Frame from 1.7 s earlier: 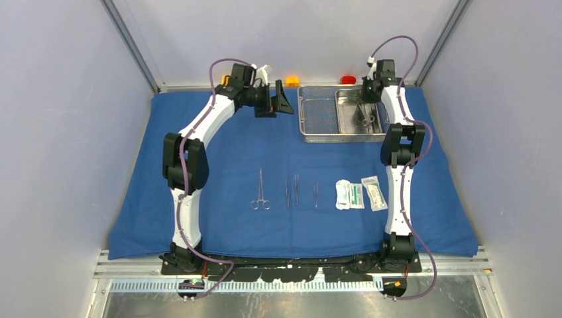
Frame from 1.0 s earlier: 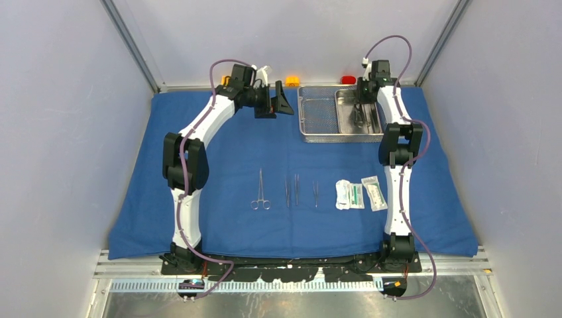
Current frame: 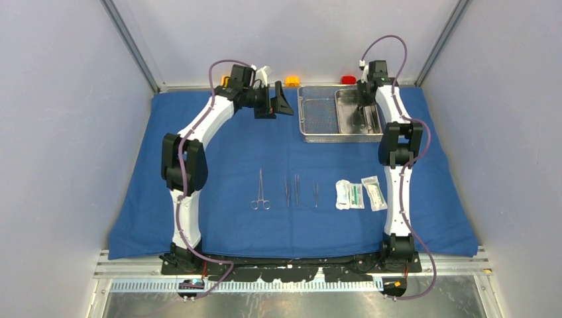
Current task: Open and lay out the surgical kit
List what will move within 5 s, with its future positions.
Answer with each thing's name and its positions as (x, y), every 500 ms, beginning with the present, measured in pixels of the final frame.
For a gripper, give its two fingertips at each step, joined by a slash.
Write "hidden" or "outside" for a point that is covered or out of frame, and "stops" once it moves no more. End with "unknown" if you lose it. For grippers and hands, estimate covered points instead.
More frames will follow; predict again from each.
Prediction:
small steel scissors: (360, 117) (360, 118) (361, 118) (362, 119) (363, 120) (363, 120) (362, 120) (362, 118) (362, 110) (358, 103) (337, 108)
robot's left gripper: (276, 117)/(293, 112) (276, 117)/(293, 112) (276, 116)/(293, 112) (276, 116)/(293, 112) (276, 116)/(293, 112) (276, 117)/(293, 113) (276, 117)/(293, 113) (278, 107)/(295, 103) (294, 102)/(309, 99) (300, 100)/(315, 97) (291, 106)/(307, 103)
robot's right gripper: (359, 106)/(362, 106) (360, 109)/(363, 109) (363, 108)/(363, 108) (362, 106)/(362, 106) (360, 110)/(366, 110) (363, 113)/(364, 113) (364, 111)/(364, 111) (362, 107)/(362, 107) (362, 99)/(362, 99) (360, 89)/(360, 89) (336, 92)/(336, 92)

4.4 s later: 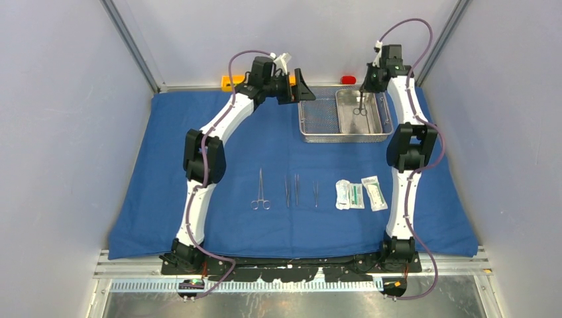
small steel scissors: (361, 103) (340, 107) (319, 112) (305, 116) (304, 118) (303, 120) (292, 138) (272, 168) (253, 191) (235, 193) (222, 188)
robot's left gripper: (300, 100)/(315, 97) (293, 106)/(309, 102) (286, 117)/(299, 115) (295, 116)/(303, 113) (302, 118)/(307, 114) (307, 118)/(309, 116) (308, 117)/(308, 117) (289, 150)/(289, 150) (255, 188)/(255, 188) (238, 187)/(239, 187) (225, 182)/(225, 182)
robot's right gripper: (361, 91)/(361, 91) (340, 90)/(340, 90) (311, 104)/(312, 104) (306, 106)/(306, 106) (305, 106)/(305, 106) (305, 107)/(305, 107) (304, 107)/(305, 107) (306, 102)/(315, 103) (315, 132)/(324, 131) (311, 132)/(318, 131) (312, 134)/(319, 133)

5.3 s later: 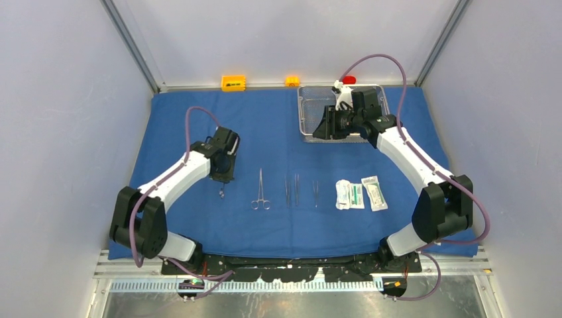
small steel scissors: (223, 188) (227, 190) (230, 192) (234, 194) stops
robot's left gripper: (225, 181)/(226, 181) (228, 187)/(228, 187) (231, 187)/(232, 188) (234, 188)/(236, 189) (234, 190)/(238, 191) (236, 189)/(242, 190) (237, 187)/(241, 188) (233, 187)/(237, 187) (235, 187)/(240, 187) stops

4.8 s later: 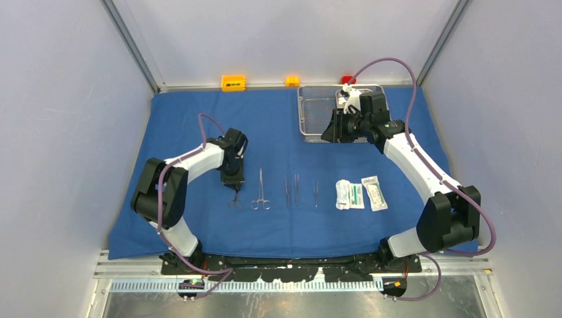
robot's left gripper: (236, 188)/(239, 188) (241, 187)/(243, 187) (243, 188)/(245, 187) (242, 189)/(244, 189) (236, 186)/(248, 185) (232, 149)/(254, 151) (227, 143)/(251, 146) (237, 132)/(258, 138) (240, 123)/(260, 131) (241, 117)/(260, 125) (242, 116)/(260, 125)
robot's right gripper: (323, 137)/(330, 136) (324, 137)/(330, 136) (324, 136)/(331, 136) (324, 136)/(331, 136) (332, 133)/(341, 132) (356, 114)/(367, 115) (355, 109)/(366, 109) (352, 116)/(364, 113) (354, 123)/(364, 117) (351, 132)/(359, 125) (351, 135)/(358, 128)

